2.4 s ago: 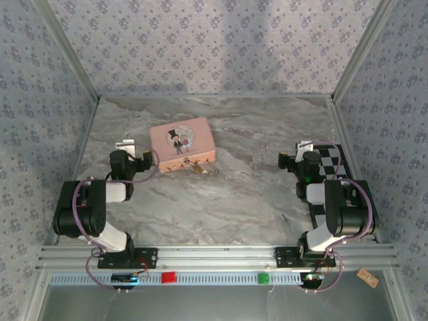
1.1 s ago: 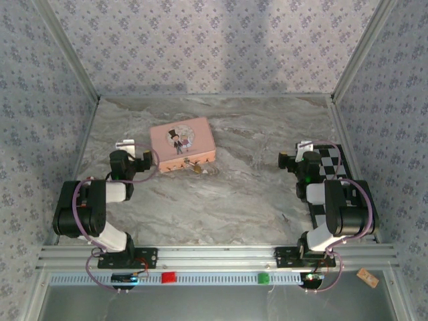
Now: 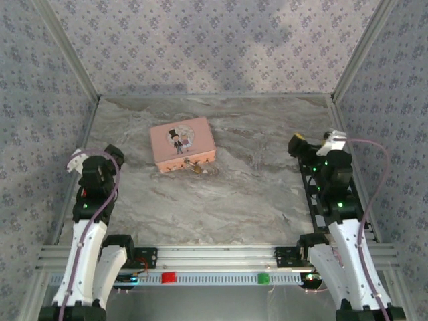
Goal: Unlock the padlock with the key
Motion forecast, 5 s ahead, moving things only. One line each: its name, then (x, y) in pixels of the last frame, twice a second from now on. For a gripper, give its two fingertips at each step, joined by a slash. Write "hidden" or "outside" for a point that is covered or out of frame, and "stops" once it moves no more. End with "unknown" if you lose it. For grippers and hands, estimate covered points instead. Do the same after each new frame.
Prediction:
robot's left gripper: (92, 169)/(109, 149) (137, 167)/(156, 155) (175, 166)/(196, 166) (177, 168)/(197, 171) stops
robot's right gripper: (297, 135)/(322, 142) (288, 162)/(308, 174) (273, 195)/(293, 203) (282, 215)/(296, 225) (284, 217)/(292, 225) (287, 218)/(292, 225) (288, 219)/(292, 225) (288, 219)/(291, 224) (287, 219)/(291, 224) (283, 213)/(286, 218) (282, 214)/(287, 220)

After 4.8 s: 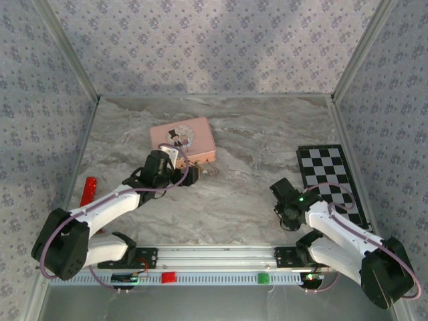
small silver key: hidden hidden hidden hidden (229, 154) (223, 155) (215, 157) stops
robot's left gripper: (176, 168)/(196, 170) (175, 168)/(196, 170) (175, 168)/(196, 170) (177, 168)/(197, 171) (192, 156)/(207, 157) (204, 152)/(214, 154) (207, 153)/(213, 154) (208, 154)/(212, 155) (210, 155)/(211, 155) (210, 154)/(210, 154) (208, 145)/(208, 145)
robot's right gripper: (282, 213)/(285, 217) (283, 216)/(287, 221) (284, 217)/(284, 217) (269, 188)/(269, 188) (240, 158)/(240, 158) (220, 156)/(220, 156) (215, 159)/(215, 159) (216, 158)/(216, 158) (215, 158)/(215, 158) (218, 156)/(224, 158) (221, 153)/(227, 151)

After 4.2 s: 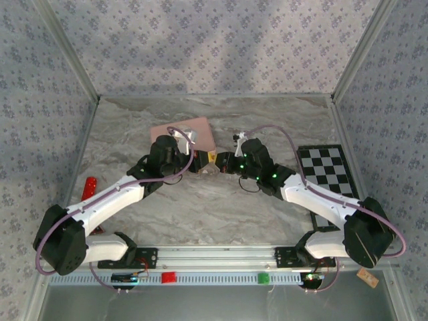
small silver key: (214, 156) (215, 155) (217, 154) (217, 154) (216, 155) (216, 155) (217, 156) (217, 155) (223, 159) (228, 163) (229, 165)
robot's left gripper: (210, 155)/(211, 155) (208, 152)/(209, 152) (209, 151)/(209, 151) (217, 153)/(217, 153) (214, 154)/(215, 155) (214, 153)/(215, 153) (215, 153)/(215, 153) (213, 153)/(214, 154) (172, 143)/(185, 141) (175, 164)/(190, 160) (183, 175)/(196, 171)
robot's right gripper: (215, 158)/(215, 158) (225, 153)/(232, 154) (221, 156)/(226, 152) (218, 156)/(220, 152) (218, 157)/(219, 155) (217, 159)/(218, 156) (217, 158)/(217, 157) (217, 158)/(217, 158) (226, 157)/(226, 157) (230, 166)/(230, 166) (231, 165)/(231, 165)

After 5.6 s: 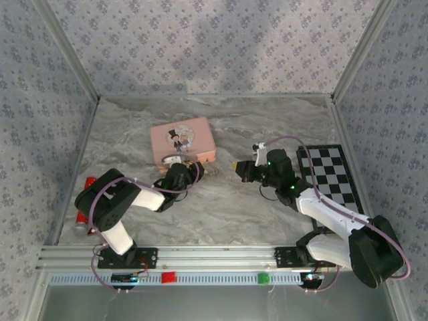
pink cartoon suitcase box: (183, 144) (183, 144) (182, 144) (182, 144) (183, 144) (186, 142) (188, 142) (191, 140) (191, 139) stops
small silver key: (233, 165) (235, 165) (234, 166) (232, 168) (226, 176) (220, 179) (216, 177) (213, 175) (214, 177) (212, 177) (211, 175)
robot's left gripper: (190, 170)/(200, 165) (193, 166)/(200, 162) (194, 166)/(198, 163) (195, 167)/(197, 166) (195, 166)/(197, 165) (197, 165)/(199, 164) (199, 165)/(201, 163) (201, 165)/(202, 163) (202, 164)/(203, 163) stops
robot's right gripper: (235, 165)/(235, 165) (237, 165)/(237, 165) (238, 165)/(238, 165) (237, 167)/(237, 167) (228, 178)/(228, 178) (222, 181)/(222, 181) (217, 179)/(217, 179) (215, 177)/(215, 177) (216, 180)/(216, 180) (214, 180)/(214, 180) (214, 177)/(214, 177)

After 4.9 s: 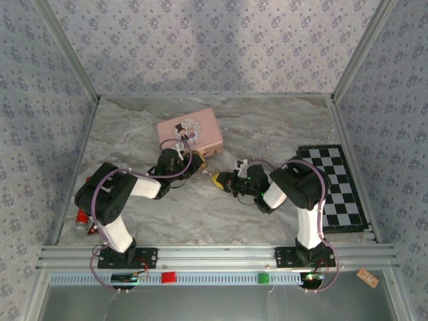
robot's right gripper: (213, 178)/(213, 178) (211, 173)/(211, 173) (210, 173)/(210, 173) stops

